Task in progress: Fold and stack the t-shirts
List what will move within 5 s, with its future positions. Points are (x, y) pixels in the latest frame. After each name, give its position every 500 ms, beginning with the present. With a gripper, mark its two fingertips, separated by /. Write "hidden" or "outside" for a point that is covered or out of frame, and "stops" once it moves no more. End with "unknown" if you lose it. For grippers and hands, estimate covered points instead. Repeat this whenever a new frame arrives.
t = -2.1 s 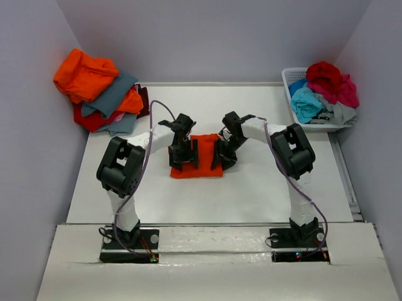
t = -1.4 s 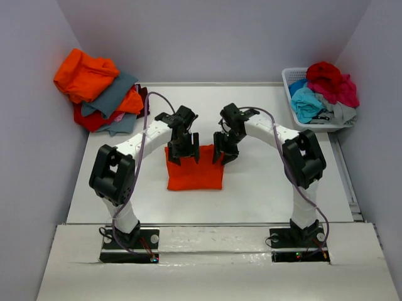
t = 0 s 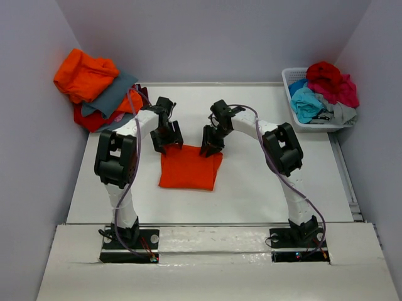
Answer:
robot's left gripper: (166, 153)/(181, 148) (158, 166)/(174, 160) (160, 178)/(176, 171) (154, 172)/(169, 163) (160, 168)/(172, 158) (161, 170)/(173, 158) (157, 171)/(170, 160) (156, 172)/(169, 161) (163, 177)/(174, 165) (169, 179)/(180, 167) (173, 178)/(185, 166)
robot's right gripper: (201, 154)/(207, 156) (202, 154)/(207, 156) (201, 155)/(207, 156) (202, 154)/(207, 155) (203, 152)/(208, 154) (205, 156)/(211, 158) (209, 170)/(214, 172) stops

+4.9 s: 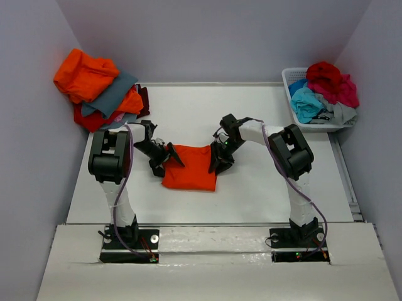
folded orange t-shirt: (191, 167) (194, 167) (196, 166) (197, 163) (184, 136) (160, 106) (145, 78) (112, 48) (75, 50) (106, 69) (136, 75)
robot's left gripper: (172, 179)/(184, 167) (179, 174)/(190, 163) (185, 171)/(192, 164) (188, 168)/(189, 167) (176, 145)/(177, 145) (151, 99)/(152, 99) (145, 76)/(147, 76) (104, 46)/(106, 45) (66, 46)/(67, 44) (105, 78)/(106, 77) (136, 69)/(137, 68)
robot's right gripper: (209, 172)/(214, 174) (209, 172)/(214, 174) (209, 173)/(214, 175) (212, 172)/(217, 174) (225, 139)/(234, 142) (230, 143)/(239, 146) (234, 152)/(242, 156) (236, 159)/(245, 163) (235, 158)/(243, 162) (232, 163)/(240, 166) (232, 164)/(240, 167)

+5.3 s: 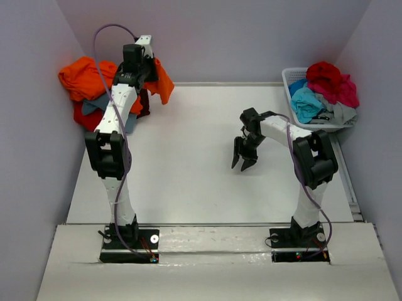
folded orange t-shirt: (155, 79) (101, 63) (88, 67) (119, 82) (121, 67) (146, 69) (165, 78) (104, 74) stops
robot's left gripper: (156, 73)/(158, 73) (122, 43)/(124, 43) (100, 65)/(102, 64) (115, 79)/(117, 78) (115, 71)/(117, 70) (183, 74)/(184, 73) (154, 65)/(156, 65) (95, 80)/(96, 79) (87, 85)/(97, 77) (74, 84)/(86, 73) (84, 73)/(96, 63)
robot's right gripper: (232, 168)/(241, 170) (233, 170)/(242, 172) (231, 169)/(240, 171) (232, 172)/(240, 175) (232, 171)/(240, 174) (227, 158)/(235, 161) (227, 160)/(235, 162) (226, 159)/(234, 162) (226, 162)/(233, 165) (225, 166)/(232, 168) (223, 163)/(230, 165)

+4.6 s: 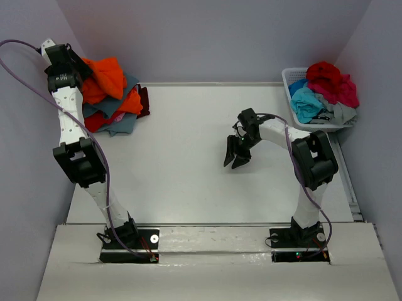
folded orange t-shirt: (106, 77) (106, 77) (106, 79) (105, 80) (106, 83) (113, 103) (115, 108) stops
robot's left gripper: (72, 82)/(85, 71) (90, 75)/(102, 67) (88, 84)/(96, 77) (70, 85)/(78, 77) (74, 82)/(84, 73) (83, 87)/(94, 79) (91, 90)/(101, 83) (90, 87)/(100, 79) (93, 85)/(103, 78) (94, 84)/(105, 77) (98, 83)/(108, 76)
robot's right gripper: (224, 166)/(231, 168) (223, 163)/(230, 165) (223, 164)/(230, 166) (223, 165)/(230, 167) (221, 164)/(228, 166) (220, 165)/(227, 167) (220, 165)/(227, 167) (219, 164)/(226, 166) (217, 160)/(224, 162) (216, 157)/(223, 159) (214, 154)/(221, 156)

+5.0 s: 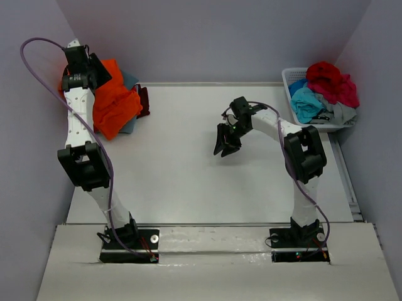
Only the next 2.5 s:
robot's left gripper: (98, 83)/(108, 76) (114, 83)/(124, 77) (155, 100)/(165, 97) (178, 127)/(188, 126) (178, 133)/(188, 133) (179, 136)/(189, 135)
robot's right gripper: (214, 154)/(221, 156) (212, 149)/(219, 151) (217, 142)/(226, 144) (226, 143)/(243, 147) stops

